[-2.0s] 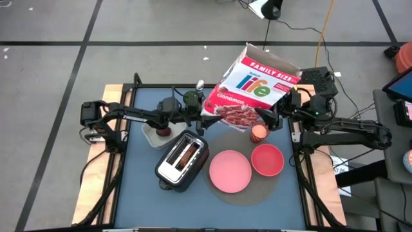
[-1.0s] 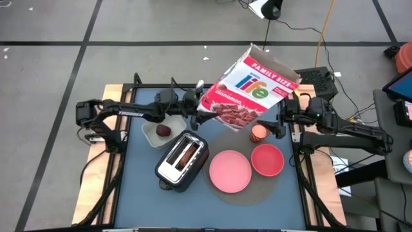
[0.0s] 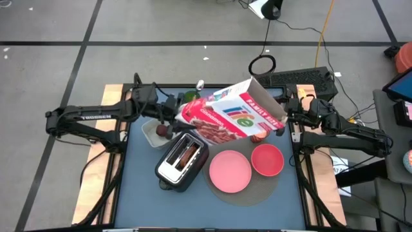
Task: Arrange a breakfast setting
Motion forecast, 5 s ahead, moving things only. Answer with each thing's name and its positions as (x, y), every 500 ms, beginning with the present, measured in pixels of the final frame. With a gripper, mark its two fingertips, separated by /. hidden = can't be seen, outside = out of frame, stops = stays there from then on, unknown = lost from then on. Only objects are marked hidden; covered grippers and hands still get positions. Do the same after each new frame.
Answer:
Life cereal box: (232, 111) (230, 112) (228, 113) (230, 111) (236, 122) (233, 124) (231, 125) (231, 125) (229, 124) (228, 126) (229, 129)
robot's right gripper: (260, 116)/(264, 99) (260, 115)/(264, 99) (261, 106)/(269, 91) (260, 106)/(269, 91) (262, 99)/(273, 86) (265, 94)/(277, 82) (263, 97)/(273, 83) (263, 97)/(273, 83) (263, 97)/(273, 83) (261, 98)/(271, 84) (260, 99)/(269, 85)

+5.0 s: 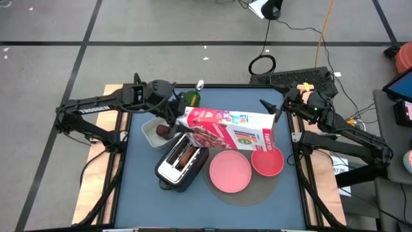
Life cereal box: (229, 129) (227, 129) (227, 126) (227, 125) (227, 125) (227, 125) (227, 124) (227, 120) (227, 117) stops
robot's left gripper: (197, 117)/(194, 131) (196, 118)/(193, 131) (196, 117)/(194, 130) (196, 116)/(194, 129) (196, 116)/(194, 129) (196, 116)/(194, 129) (196, 116)/(194, 129) (196, 113)/(195, 126) (196, 111)/(195, 124) stops
robot's right gripper: (260, 99)/(269, 85) (266, 101)/(274, 86) (277, 108)/(281, 91) (277, 120)/(275, 102) (273, 122)/(268, 104) (259, 116)/(255, 99) (253, 113)/(250, 104) (252, 108)/(252, 107) stops

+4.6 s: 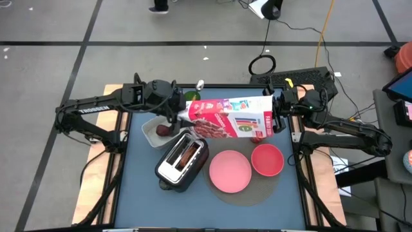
robot's left gripper: (196, 109)/(196, 124) (196, 107)/(196, 126) (194, 104)/(193, 123) (193, 102)/(193, 122) (195, 102)/(194, 122) (192, 101)/(193, 120) (199, 102)/(199, 121) (200, 102)/(200, 120) (201, 102)/(201, 121) (205, 110)/(204, 129) (206, 112)/(205, 127)
robot's right gripper: (254, 106)/(254, 106) (253, 106)/(253, 106) (257, 104)/(257, 104) (260, 100)/(260, 100) stops

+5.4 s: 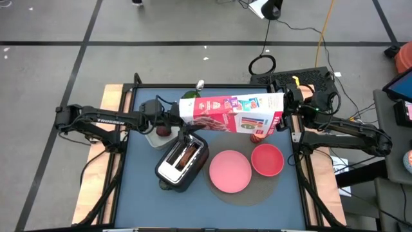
Life cereal box: (232, 113) (232, 114) (232, 115) (228, 116) (226, 117) (227, 118) (228, 119) (229, 120) (229, 128) (229, 131) (241, 133)
robot's left gripper: (206, 113)/(205, 126) (206, 114)/(205, 126) (206, 114)/(205, 126) (202, 114)/(200, 127) (200, 118)/(198, 131) (200, 120)/(198, 132) (200, 120)/(198, 132) (200, 120)/(198, 132) (200, 126)/(197, 138) (200, 128)/(196, 141) (210, 128)/(207, 141)
robot's right gripper: (260, 100)/(260, 100) (260, 104)/(260, 102) (261, 113)/(257, 104) (260, 121)/(257, 111) (257, 118)/(255, 109) (257, 122)/(255, 112) (264, 123)/(262, 113) (270, 128)/(268, 118) (265, 114)/(267, 105) (261, 115)/(262, 107) (260, 116)/(261, 107)

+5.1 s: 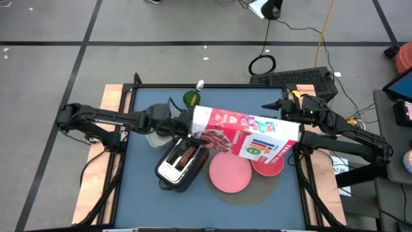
robot's right gripper: (260, 116)/(261, 107) (262, 106)/(266, 98) (262, 106)/(266, 98) (262, 106)/(266, 98) (262, 106)/(266, 98) (262, 106)/(266, 98) (262, 106)/(266, 98) (262, 106)/(266, 98) (262, 106)/(266, 98) (264, 106)/(268, 98) (266, 109)/(271, 101)

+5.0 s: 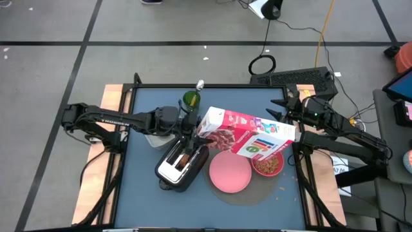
Life cereal box: (245, 133) (247, 131) (249, 127) (245, 114) (229, 90) (213, 72) (212, 63) (215, 63) (221, 68) (227, 72) (237, 77)
robot's left gripper: (214, 129)/(213, 141) (215, 128)/(214, 140) (217, 124)/(215, 137) (215, 115)/(212, 129) (204, 102)/(201, 118) (190, 90)/(190, 108) (192, 83)/(192, 100) (192, 83)/(193, 100) (195, 84)/(196, 101) (205, 89)/(205, 105) (214, 93)/(214, 107)
robot's right gripper: (266, 109)/(271, 101) (266, 109)/(271, 101) (266, 109)/(271, 101) (266, 109)/(271, 101) (264, 110)/(267, 103) (256, 105)/(257, 97) (251, 101)/(251, 93) (238, 98)/(238, 89) (237, 103)/(235, 87) (232, 110)/(231, 89) (233, 110)/(233, 89)

